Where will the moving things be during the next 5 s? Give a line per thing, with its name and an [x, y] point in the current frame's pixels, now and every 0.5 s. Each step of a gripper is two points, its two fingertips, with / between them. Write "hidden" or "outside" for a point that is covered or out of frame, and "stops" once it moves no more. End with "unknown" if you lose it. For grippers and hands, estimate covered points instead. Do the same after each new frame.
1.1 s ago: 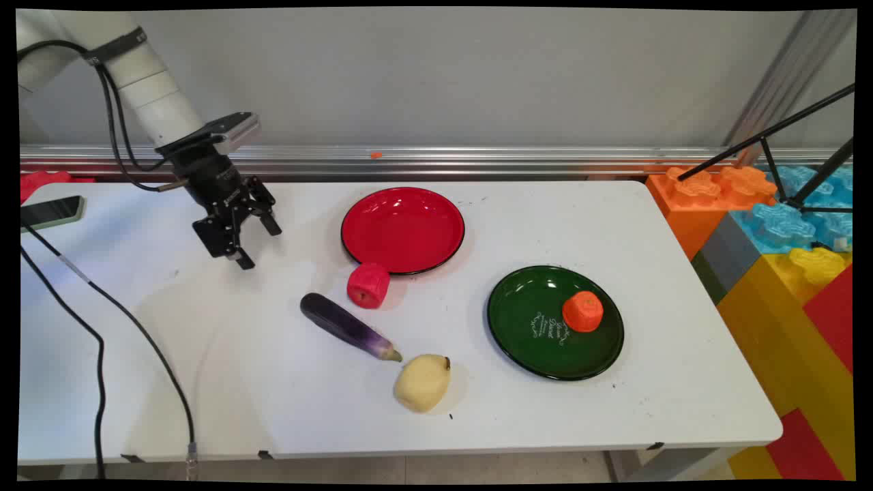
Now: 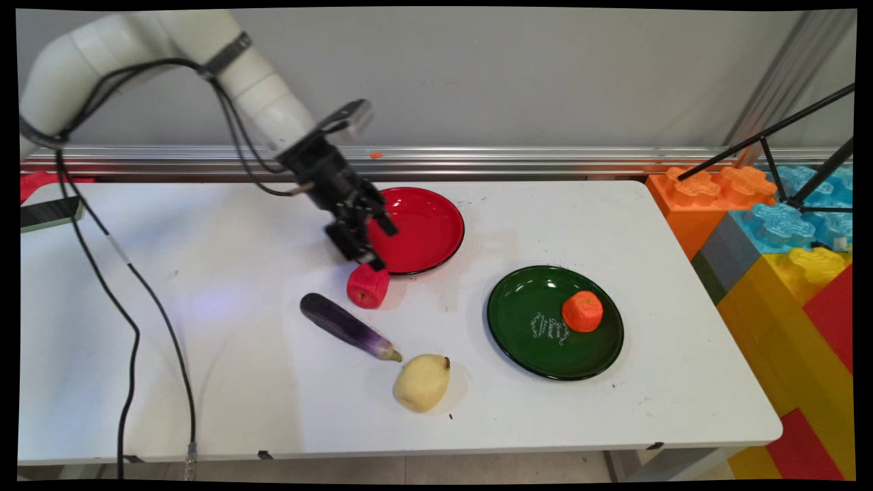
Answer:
orange toy fruit: [582, 311] [582, 311] [582, 311] [582, 311] [582, 311] [583, 312] [584, 315] [583, 306] [580, 286] [566, 272] [523, 273]
black two-finger gripper: [378, 266]/[394, 232] [441, 286]/[449, 251] [503, 306]/[504, 270] [546, 318]/[541, 283] [575, 325]/[569, 290] [586, 329]/[578, 295] [591, 327]/[583, 299] [591, 315]/[586, 294] [587, 294]/[584, 273] [571, 280]/[570, 259] [526, 281]/[527, 259]

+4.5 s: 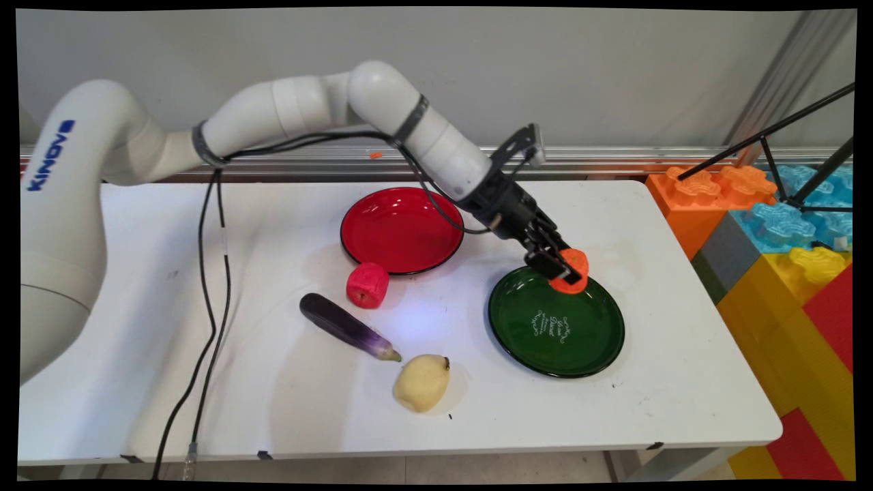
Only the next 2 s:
orange toy fruit: [569, 271] [526, 273] [481, 276] [425, 291] [397, 305]
black two-finger gripper: [574, 280]/[573, 259] [529, 281]/[530, 259] [482, 284]/[485, 261] [424, 299]/[431, 275] [395, 314]/[404, 288]

